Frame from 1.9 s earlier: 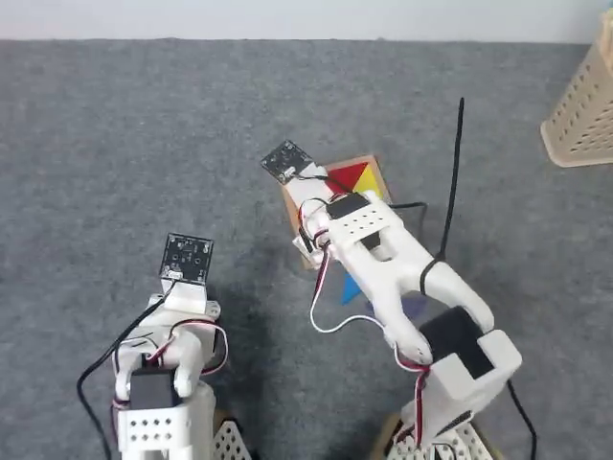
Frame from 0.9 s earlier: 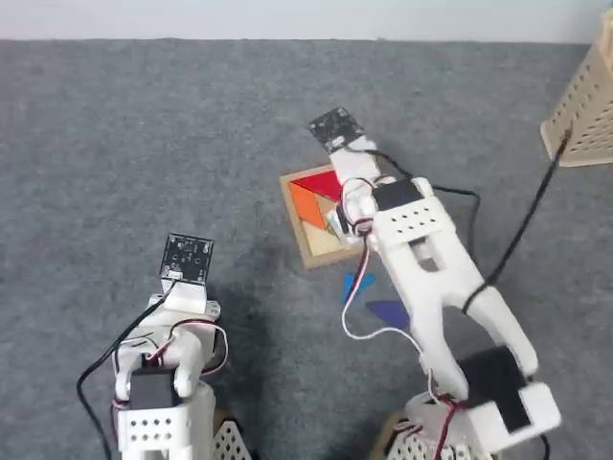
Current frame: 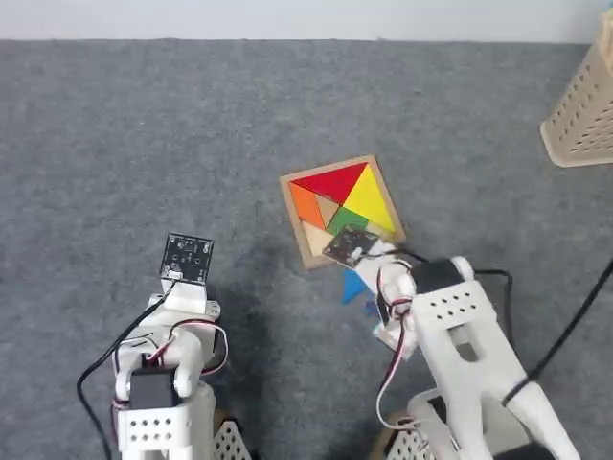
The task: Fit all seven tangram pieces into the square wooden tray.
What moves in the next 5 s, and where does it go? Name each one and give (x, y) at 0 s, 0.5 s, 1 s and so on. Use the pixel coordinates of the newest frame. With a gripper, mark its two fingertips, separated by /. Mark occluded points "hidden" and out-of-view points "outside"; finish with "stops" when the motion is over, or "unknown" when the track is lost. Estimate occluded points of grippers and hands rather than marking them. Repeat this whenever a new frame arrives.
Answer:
small blue triangle: (356, 287) (356, 287) (356, 287) (356, 287) (356, 287) hidden hidden hidden (365, 231) (369, 231) (373, 232)
right gripper: (386, 316)/(392, 310) (390, 322)/(396, 315) (418, 290)/(424, 283) (355, 285)/(364, 266) (352, 293)/(355, 269) (356, 290)/(357, 273) (359, 271)/(360, 254) (363, 251)/(363, 234) (367, 240)/(367, 222) (371, 240)/(371, 222) (376, 240)/(375, 222)

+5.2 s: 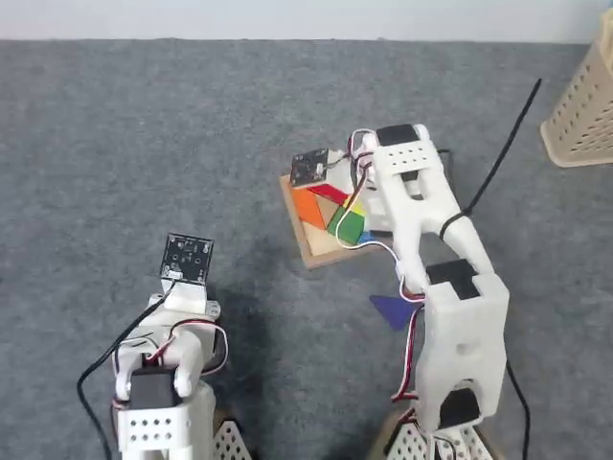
purple triangle: (397, 310) (397, 310) (397, 310) (397, 310) (396, 309) (394, 309) (394, 309) hidden (333, 220) hidden hidden
right gripper: (377, 240)/(376, 222) (378, 237)/(381, 220) (379, 235)/(386, 217) (387, 275)/(400, 255) (391, 306)/(407, 286) (388, 313)/(405, 294) (386, 316)/(403, 298) (370, 293)/(387, 277) (324, 228)/(343, 214) (321, 232)/(341, 219) (317, 236)/(338, 223)

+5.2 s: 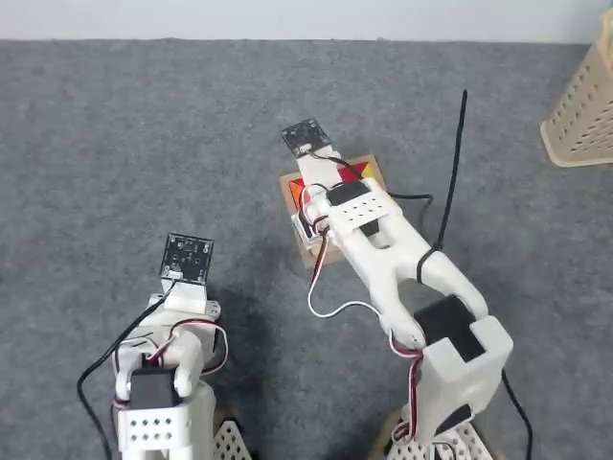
purple triangle: hidden hidden hidden (326, 230) (332, 233) hidden (329, 233) (322, 229) (315, 255) (312, 256) hidden
right gripper: (316, 238)/(337, 225) (320, 236)/(341, 224) (323, 234)/(345, 223) (327, 232)/(350, 221) (336, 228)/(352, 219) (325, 238)/(339, 230) (337, 225)/(349, 220) (340, 231)/(351, 225) (330, 241)/(342, 235) (329, 237)/(344, 227) (302, 268)/(320, 246)

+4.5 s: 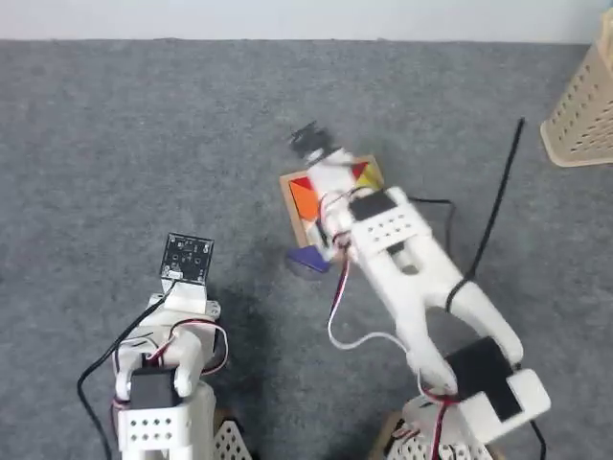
purple triangle: (312, 256) hidden hidden (327, 233) (323, 238) stops
right gripper: (329, 237)/(344, 227) (302, 268)/(320, 246) (313, 251)/(331, 234) (335, 234)/(351, 224) (345, 238)/(358, 231) (361, 240)/(371, 235) (378, 240)/(388, 236) (413, 280)/(421, 278) (457, 287)/(466, 287) (463, 312)/(472, 313) (463, 318)/(471, 319)

